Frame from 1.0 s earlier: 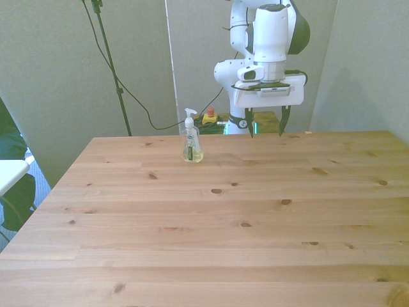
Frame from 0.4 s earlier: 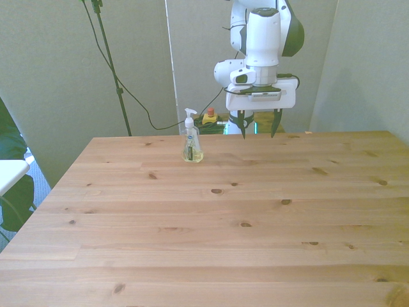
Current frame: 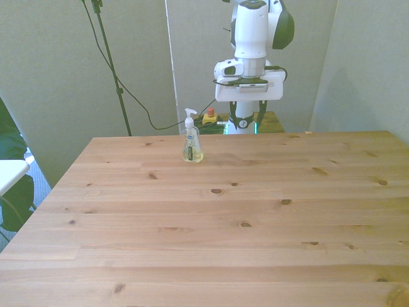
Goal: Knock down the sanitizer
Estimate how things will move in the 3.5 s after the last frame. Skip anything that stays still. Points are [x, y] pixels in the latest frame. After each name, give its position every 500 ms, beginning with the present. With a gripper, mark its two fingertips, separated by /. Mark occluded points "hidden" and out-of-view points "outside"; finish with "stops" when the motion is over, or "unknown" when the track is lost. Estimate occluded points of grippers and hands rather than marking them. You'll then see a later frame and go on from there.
clear sanitizer pump bottle: [192, 140] [192, 140] [192, 140] [191, 145] [187, 169] [187, 180] stops
gripper: [235, 126]/[256, 125] [211, 117]/[223, 118] [198, 117]/[199, 117] [188, 128]/[188, 128] [189, 139]/[189, 139] [183, 154]/[183, 154] [182, 158]/[182, 158] [186, 149]/[192, 150]

